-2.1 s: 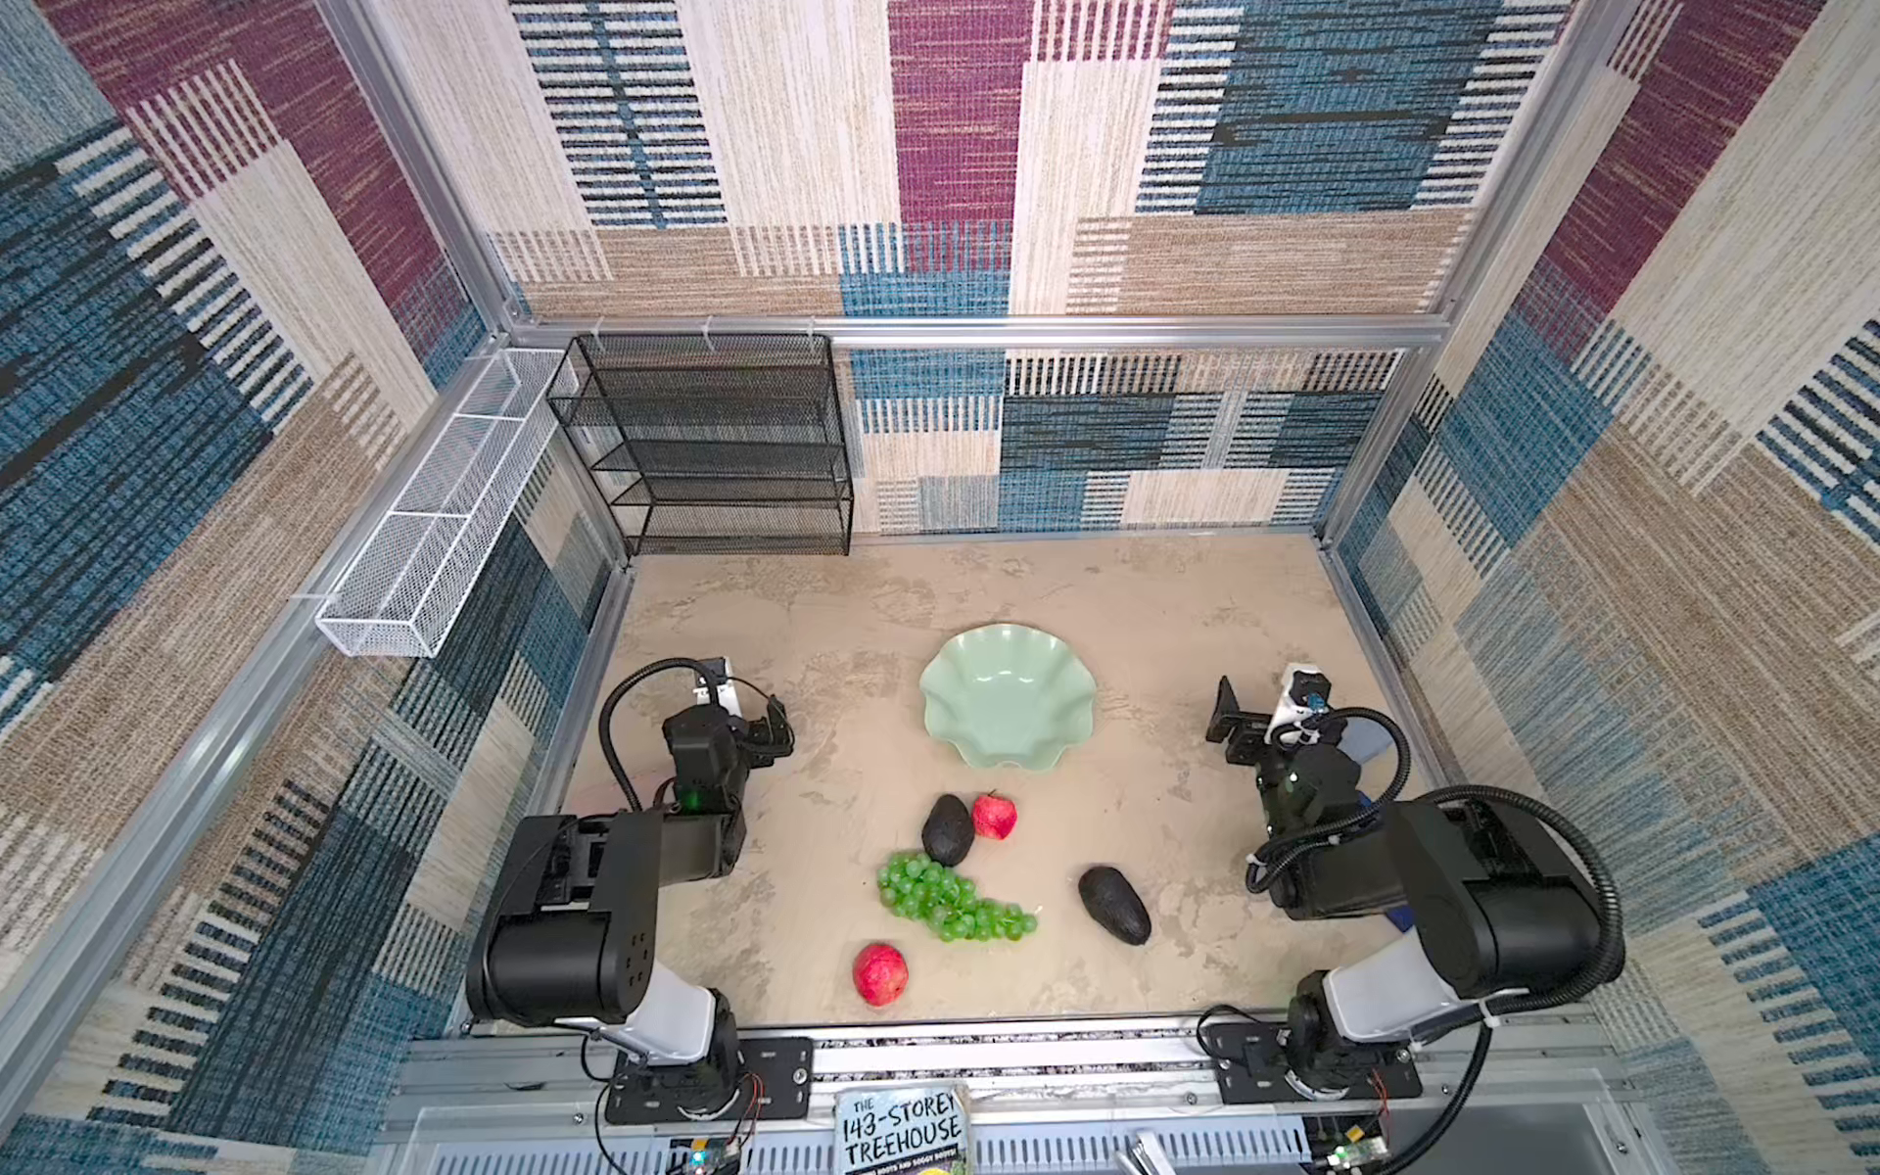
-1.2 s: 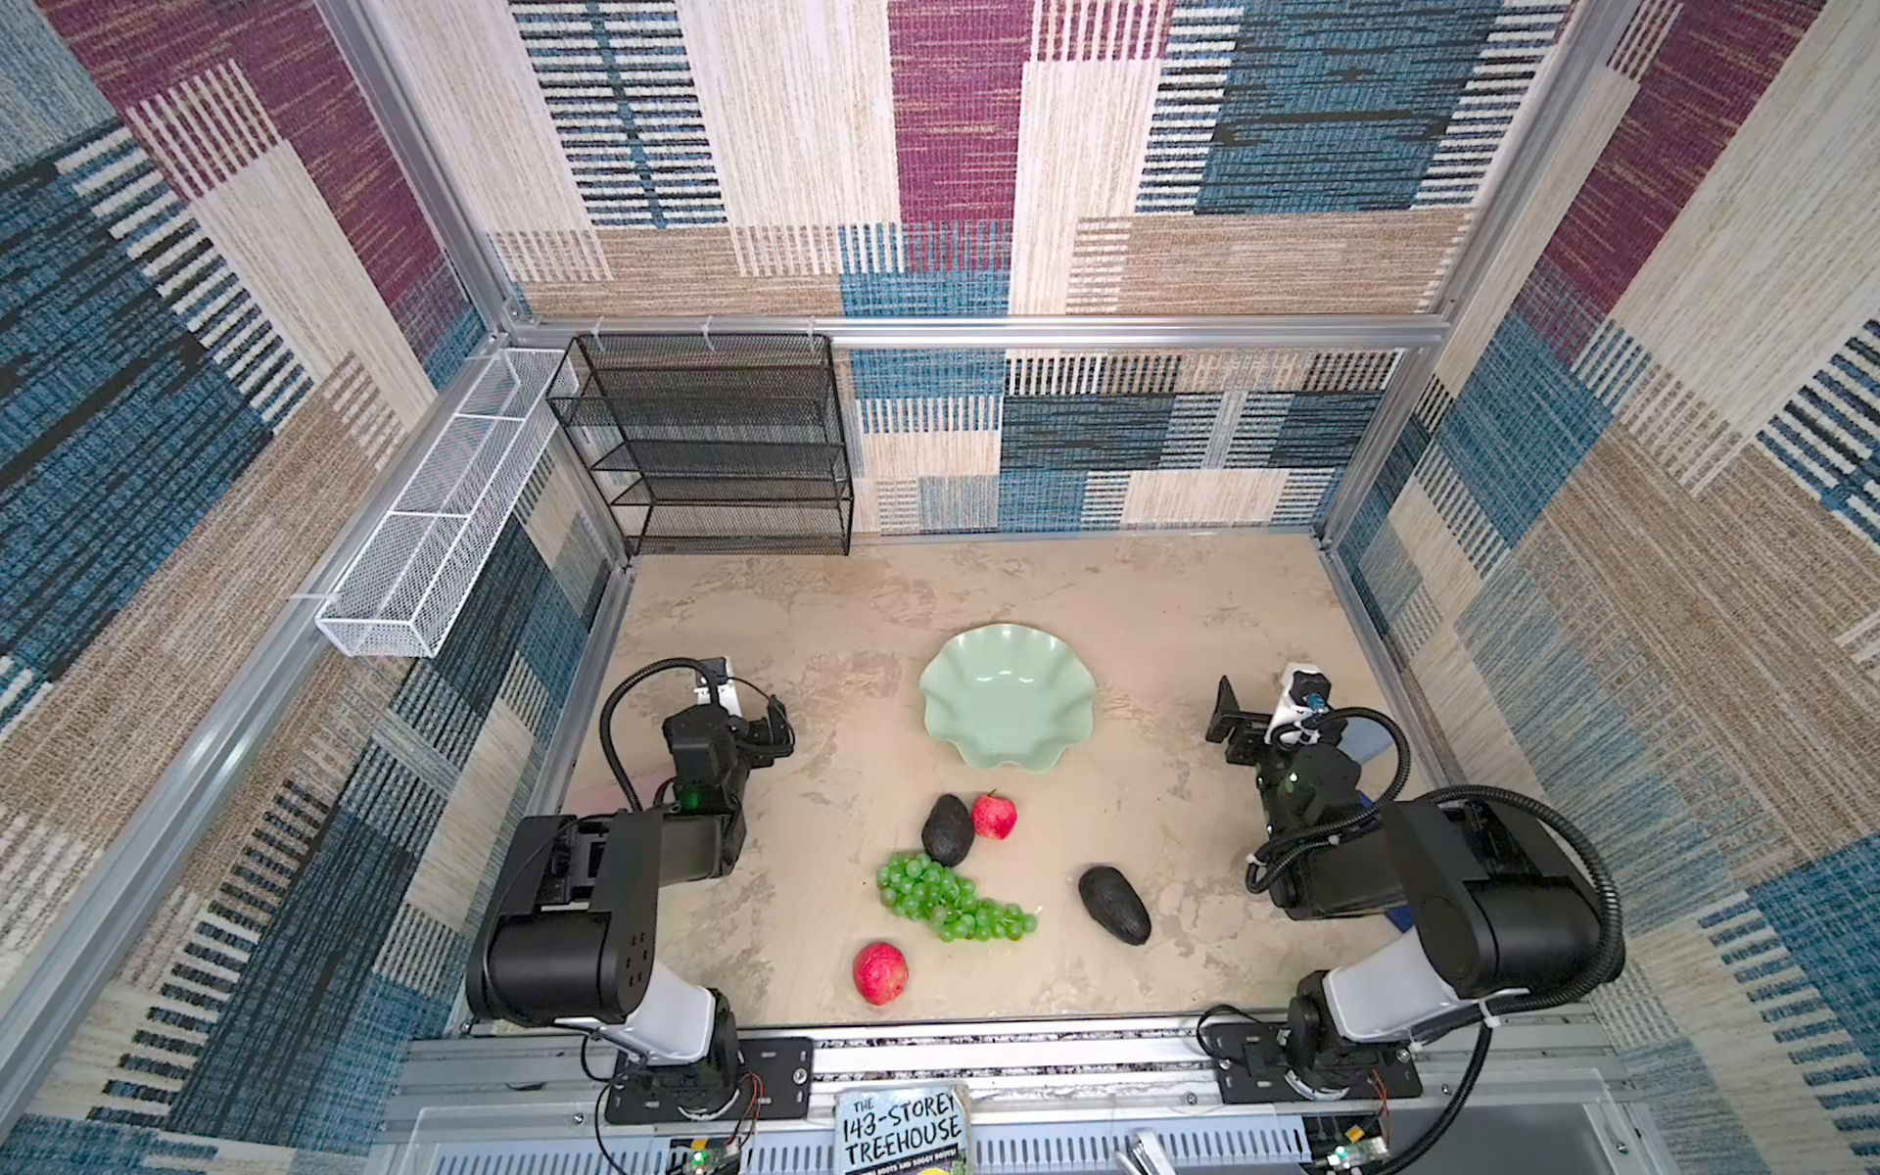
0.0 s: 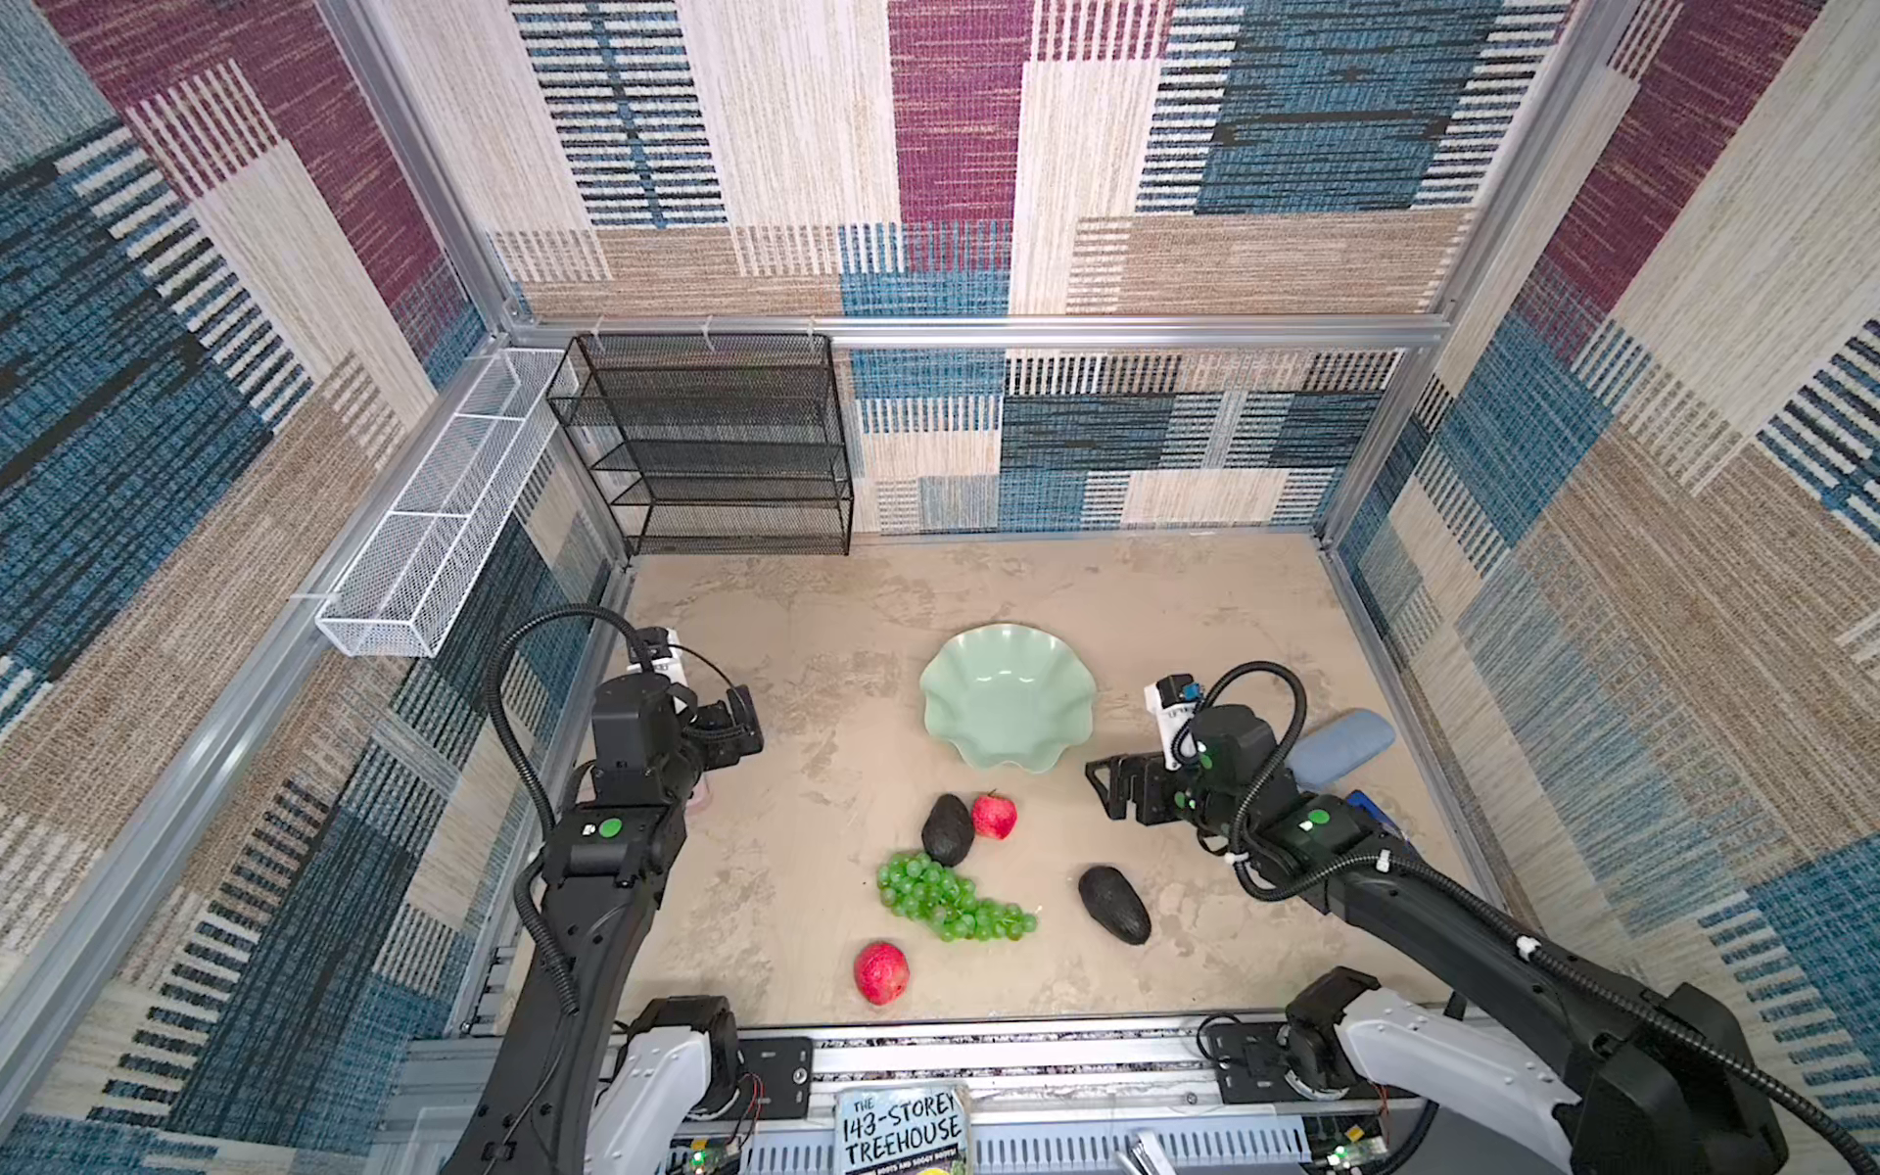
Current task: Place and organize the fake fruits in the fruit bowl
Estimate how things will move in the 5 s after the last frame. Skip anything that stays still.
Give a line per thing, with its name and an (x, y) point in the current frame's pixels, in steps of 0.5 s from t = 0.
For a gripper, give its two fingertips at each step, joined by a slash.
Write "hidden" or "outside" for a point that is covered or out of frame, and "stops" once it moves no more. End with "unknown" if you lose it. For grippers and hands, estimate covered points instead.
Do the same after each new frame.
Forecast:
long dark avocado: (1113, 902) (1113, 902) (1103, 881) (1035, 738) (998, 702) stops
red pomegranate: (881, 972) (881, 972) (881, 972) (881, 972) (881, 972) (881, 972) (881, 972) (881, 972) (881, 972) (887, 950) (934, 845)
robot's left gripper: (661, 709)/(745, 692) (663, 709)/(748, 692) (664, 712)/(749, 694) (666, 715)/(749, 697) (675, 720)/(757, 703) (713, 765)/(783, 745) (806, 849)/(871, 834) (837, 951)/(909, 949) (846, 966)/(903, 969) (849, 963)/(889, 963) (901, 837)/(941, 836)
robot's right gripper: (1086, 771)/(1149, 763) (1063, 867)/(1129, 854) (1081, 882)/(1116, 879) (1010, 710)/(1047, 707) (975, 690)/(1008, 685) (962, 685)/(1009, 677) (972, 605)/(1037, 597) (1000, 616)/(1065, 610) (1008, 625)/(1073, 619) (1009, 618)/(1073, 613) (1050, 613)/(1114, 614)

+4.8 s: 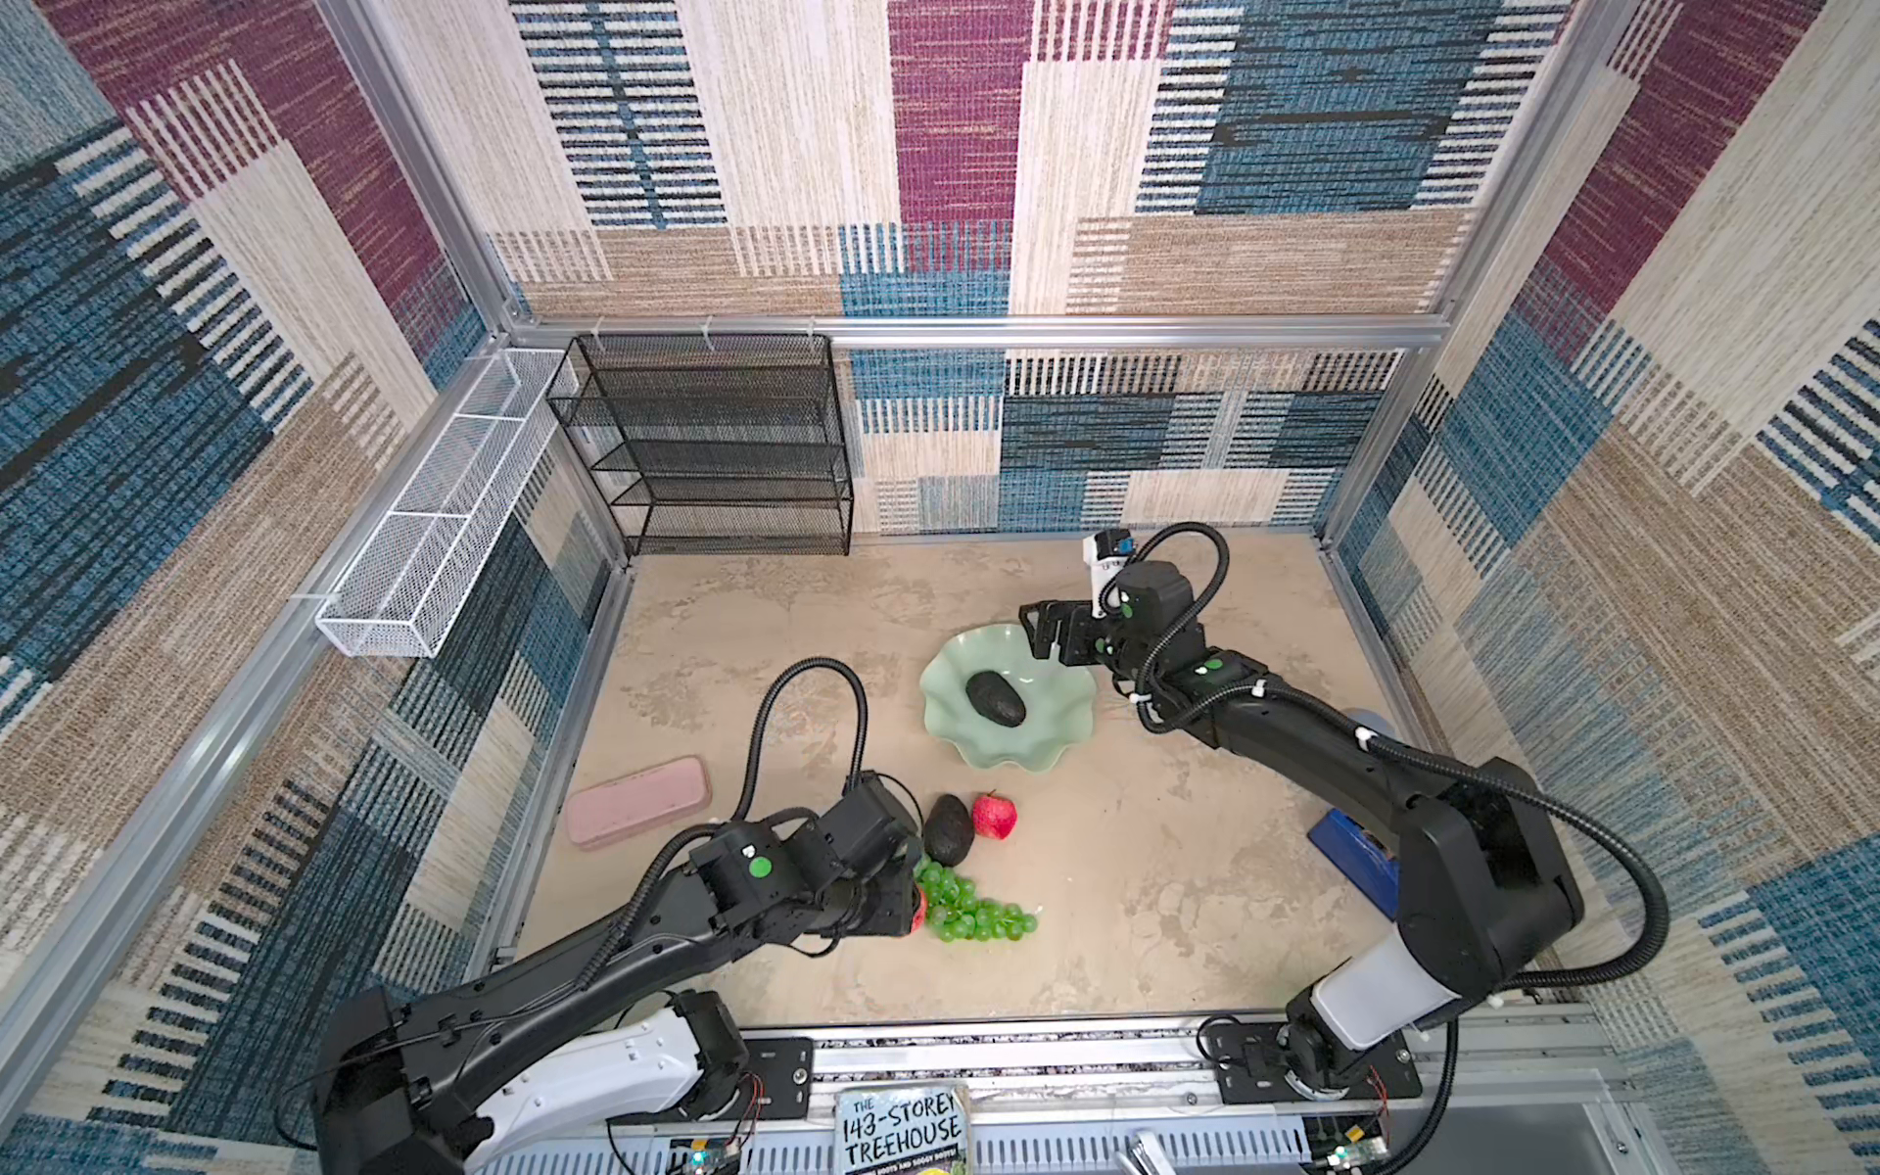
red pomegranate: (899, 908) (1005, 720) (1034, 679) (1034, 696) stops
robot's left gripper: (875, 901)/(916, 900) (982, 712)/(1019, 715) (1016, 668)/(1049, 671) (1012, 678)/(1052, 681) (969, 612)/(1019, 613) (778, 705)/(852, 696) (743, 736)/(819, 722) (744, 737)/(820, 722) (751, 736)/(826, 721) (743, 748)/(819, 732) (738, 769)/(812, 749)
robot's right gripper: (1023, 611)/(1087, 609) (1087, 657)/(1151, 663) (1100, 690)/(1165, 698) (1099, 683)/(1165, 690) (1048, 710)/(1110, 701) (986, 803)/(1044, 791) (964, 798)/(1016, 790) (985, 809)/(1018, 805) (1042, 743)/(1076, 742) (1020, 636)/(1053, 633) (1005, 644)/(1035, 640)

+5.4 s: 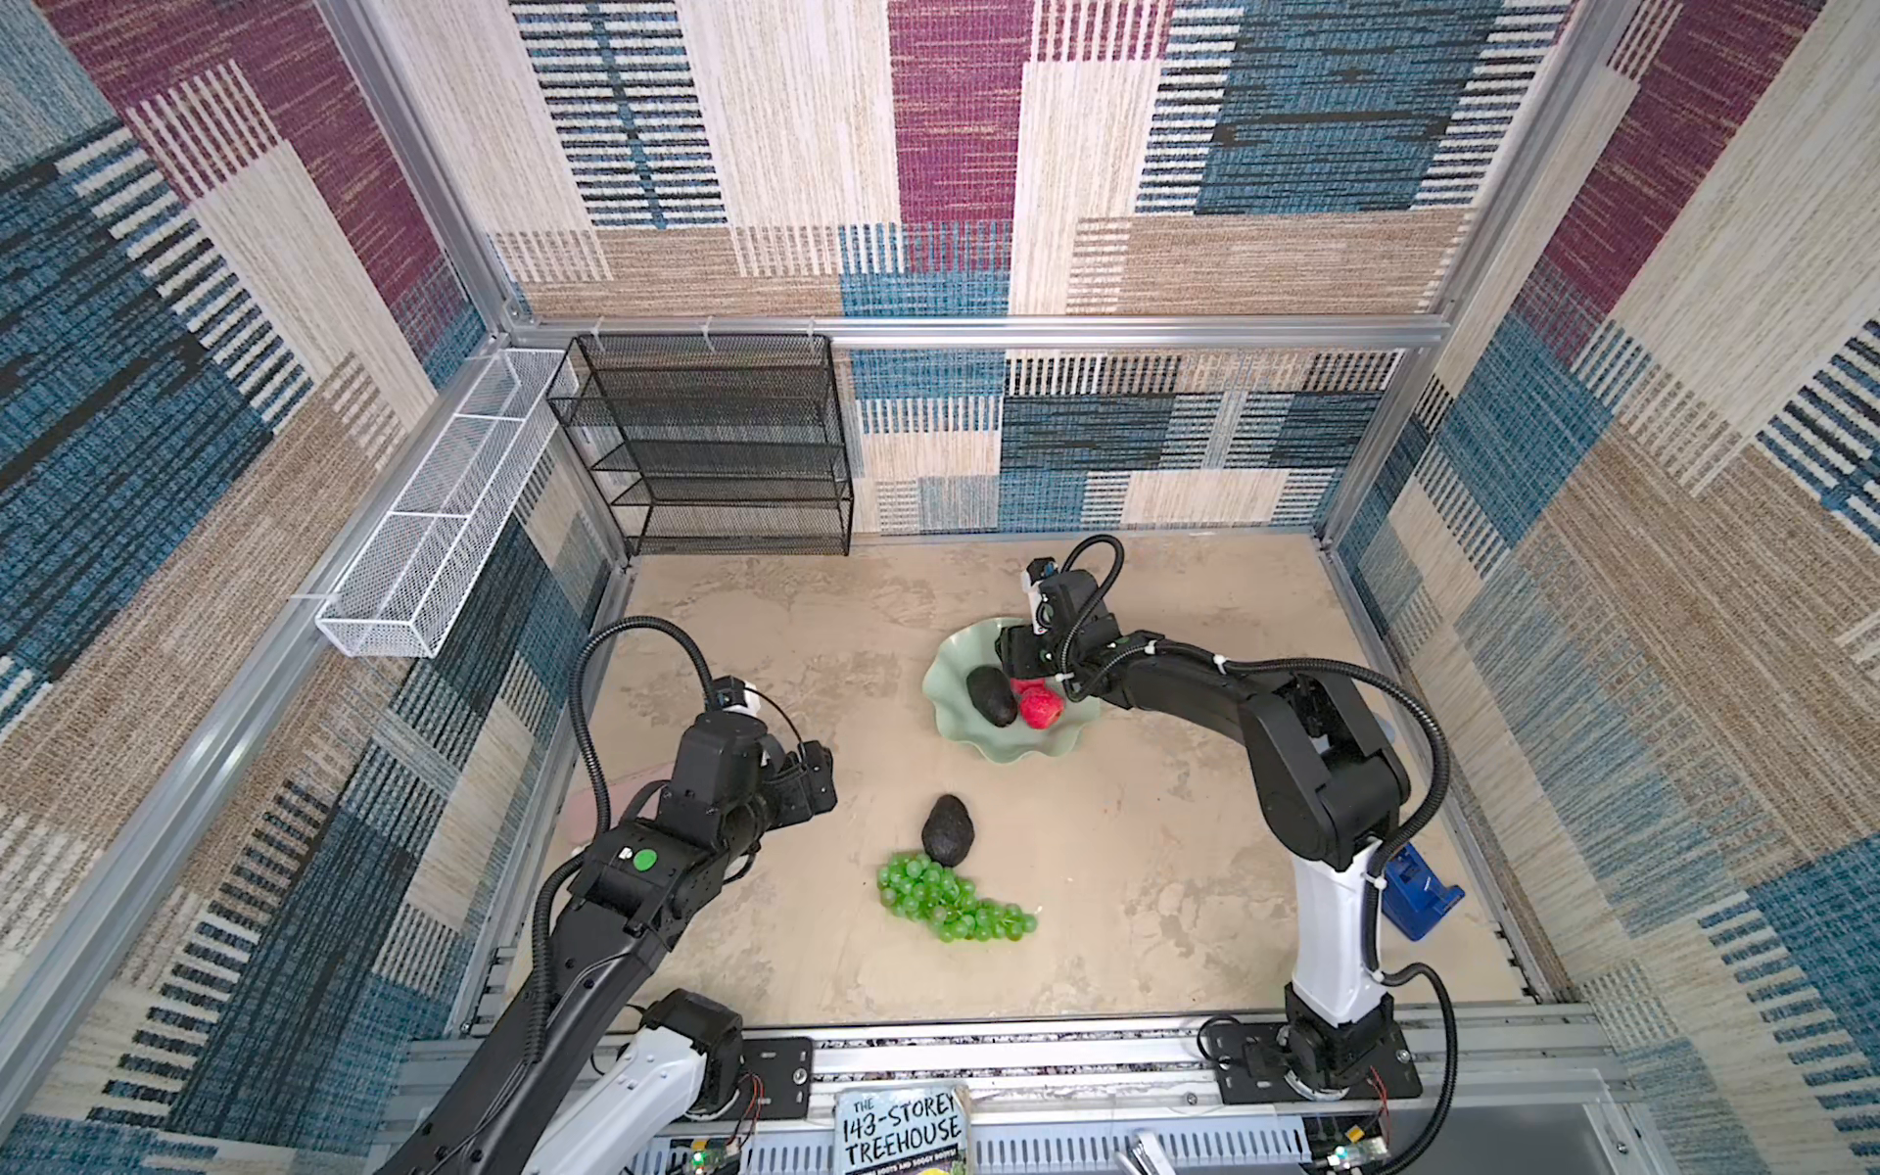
rounder dark avocado: (946, 828) (946, 828) (948, 830) (942, 826) (946, 771) (962, 691) (975, 695) (973, 705) stops
robot's left gripper: (757, 775)/(829, 756) (860, 780)/(921, 776) (918, 821)/(976, 831) (930, 830)/(967, 838) (914, 755)/(955, 759) (953, 692)/(991, 688) (962, 697)/(999, 692) (955, 702)/(1001, 694) (875, 630)/(932, 622) (737, 725)/(808, 707) (712, 758)/(780, 730)
robot's right gripper: (996, 644)/(1038, 638) (1021, 604)/(1087, 600) (1046, 609)/(1114, 608) (1050, 611)/(1119, 610) (1051, 611)/(1120, 611) (1061, 618)/(1130, 618) (1070, 620)/(1139, 620) (1073, 621)/(1143, 622) (1052, 664)/(1114, 652) (938, 850)/(976, 789) (902, 907)/(928, 836)

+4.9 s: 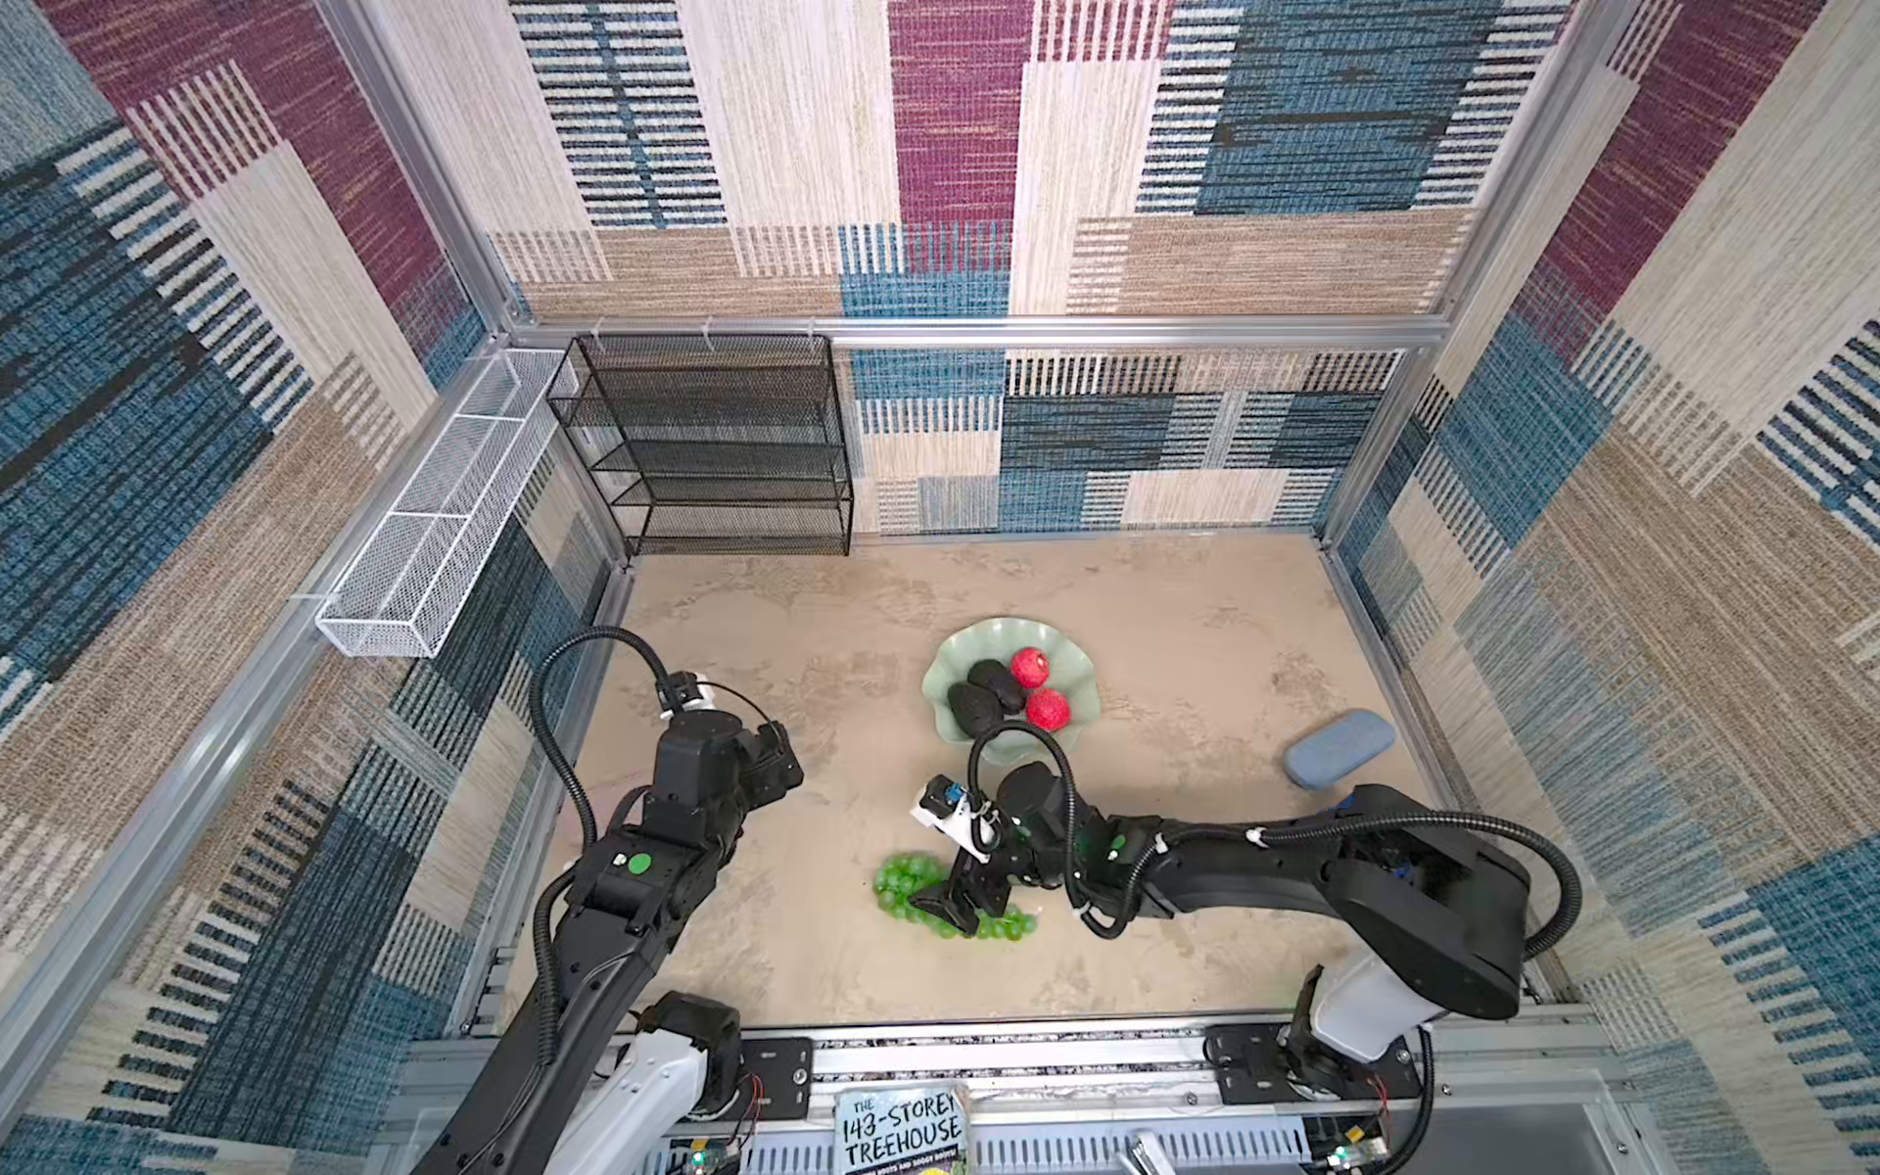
green grape bunch: (946, 899) (941, 899) (925, 870) (941, 775) (982, 691) (996, 687) stops
robot's left gripper: (713, 758)/(782, 730) (713, 759)/(780, 730) (713, 756)/(780, 726) (712, 755)/(779, 725) (713, 752)/(779, 722) (709, 744)/(776, 714) (715, 721)/(791, 699) (717, 710)/(794, 704) (710, 719)/(785, 718) (692, 714)/(766, 706) (688, 714)/(762, 703)
robot's right gripper: (911, 900)/(938, 830) (895, 923)/(916, 862) (896, 888)/(902, 871) (913, 738)/(923, 725) (971, 656)/(984, 648) (971, 658)/(1006, 641) (973, 625)/(1020, 599) (1126, 649)/(1201, 626) (1225, 698)/(1307, 705) (1205, 688)/(1282, 687) (1204, 684)/(1279, 681)

